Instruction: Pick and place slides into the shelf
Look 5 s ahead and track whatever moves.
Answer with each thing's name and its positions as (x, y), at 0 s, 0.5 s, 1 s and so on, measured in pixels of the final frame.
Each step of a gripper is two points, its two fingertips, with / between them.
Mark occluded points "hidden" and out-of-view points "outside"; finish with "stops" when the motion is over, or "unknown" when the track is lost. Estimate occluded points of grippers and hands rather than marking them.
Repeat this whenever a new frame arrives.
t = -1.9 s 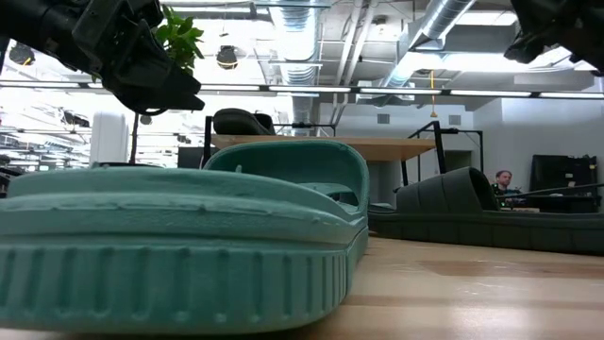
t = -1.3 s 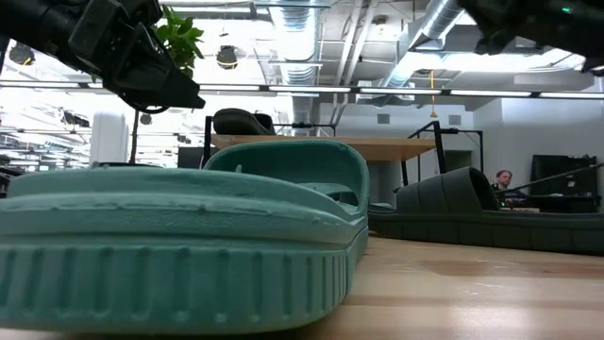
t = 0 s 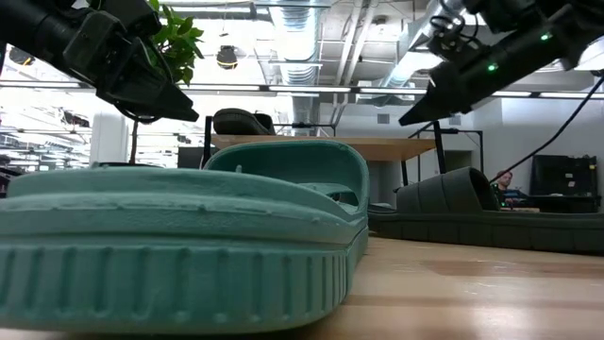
black slide sandal: (489, 215) (489, 215) (489, 215) (489, 215) (489, 215) (488, 215) (491, 184) (444, 76) (378, 27) (347, 26) (332, 55)
robot's right gripper: (401, 123)/(401, 123) (445, 141)/(445, 141) (503, 138)/(503, 138) (503, 151)/(502, 151) (481, 191)/(458, 175) (447, 206)/(442, 200) (445, 159)/(444, 159) (412, 52)/(412, 52) (367, 20)/(367, 20) (349, 30)/(349, 30) (341, 61)/(341, 61)

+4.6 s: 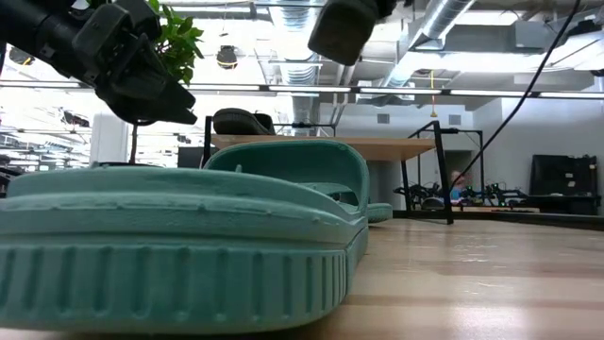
black slide sandal: (343, 27) (329, 62) (309, 73) (311, 85) (304, 80) (307, 84) (309, 89) (306, 91) (308, 93) (307, 99) (299, 106)
robot's right gripper: (349, 34)/(349, 34) (335, 70)/(335, 70) (319, 81)/(319, 81) (321, 91)/(321, 91) (310, 87)/(310, 87) (311, 88)/(311, 88) (319, 96)/(319, 96) (316, 97)/(316, 97) (317, 100)/(317, 100) (309, 115)/(309, 115) (304, 126)/(304, 126)

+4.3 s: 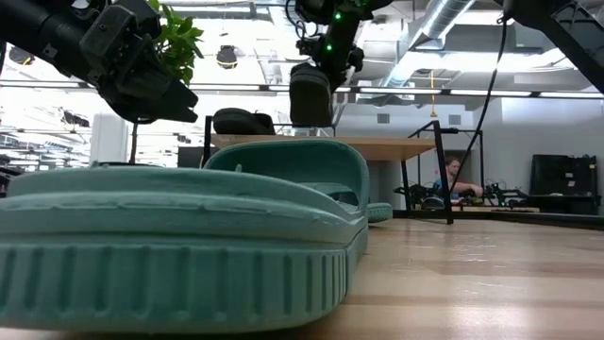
black slide sandal: (311, 96) (302, 104) (294, 111) (285, 118) (283, 121) (281, 123) stops
black slide sandal: (243, 123) (241, 122) (238, 122) (236, 121) (235, 121) (233, 121) (227, 120) stops
wooden shelf with black metal frame: (326, 157) (323, 156) (321, 156) (319, 156) (318, 156) (317, 156) stops
robot's right gripper: (319, 103)/(319, 103) (308, 128)/(308, 128) (300, 124)/(300, 124) (294, 126)/(297, 125) (294, 128)/(299, 126) (290, 129)/(296, 124) (287, 129)/(293, 121) (291, 129)/(297, 119) (288, 126)/(292, 116) (287, 111)/(292, 101) (294, 33)/(306, 31)

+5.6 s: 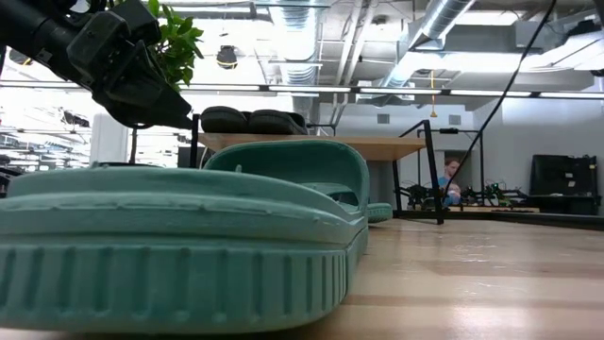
robot's right gripper: outside (375, 26)/(382, 25) outside outside outside/(421, 1) (437, 37)/(422, 51) (438, 66)/(425, 77) (440, 75)/(427, 88) (438, 85)/(425, 97) stops

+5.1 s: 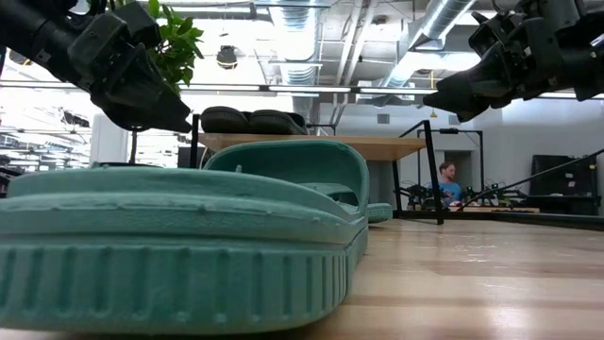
robot's left gripper: (192, 130)/(193, 118) (188, 96)/(147, 69) (199, 108)/(153, 84) (235, 89)/(200, 51) (241, 71)/(217, 41) (260, 75)/(253, 63) (285, 54)/(279, 31) outside (198, 115)/(49, 44) (224, 214)/outside (220, 258)/outside
robot's right gripper: (438, 87)/(425, 99) (438, 87)/(425, 99) (438, 87)/(425, 99) (438, 90)/(426, 103) (441, 97)/(429, 111) (448, 92)/(432, 107) (461, 84)/(440, 100) (484, 71)/(455, 90) (510, 59)/(472, 81) (521, 58)/(480, 82) (521, 59)/(481, 85)

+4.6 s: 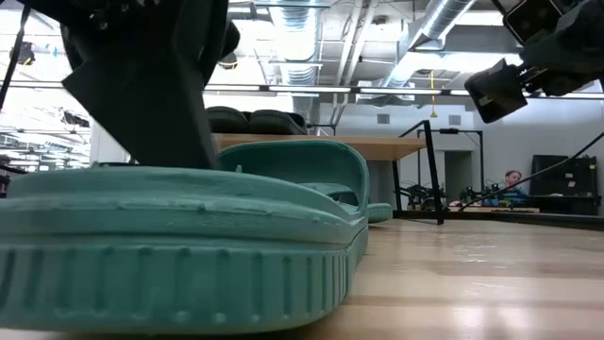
green slide sandal: (189, 238) (189, 250) (189, 258) (189, 260) (195, 237) (207, 173) (219, 109) (249, 68) (305, 62) (377, 24) (369, 34)
robot's left gripper: (226, 209)/(21, 251) (221, 264)/outside (229, 275)/outside outside (150, 258)/(149, 258) (186, 95)/(186, 95) outside outside outside outside outside
robot's right gripper: (522, 59)/(481, 84) (521, 59)/(481, 85) (521, 60)/(481, 85) (511, 82)/(474, 104) (497, 104)/(464, 123) (497, 104)/(464, 123) (497, 104)/(464, 123) (498, 104)/(465, 123) (506, 131)/(474, 147) (502, 150)/(474, 163) (500, 152)/(473, 164)

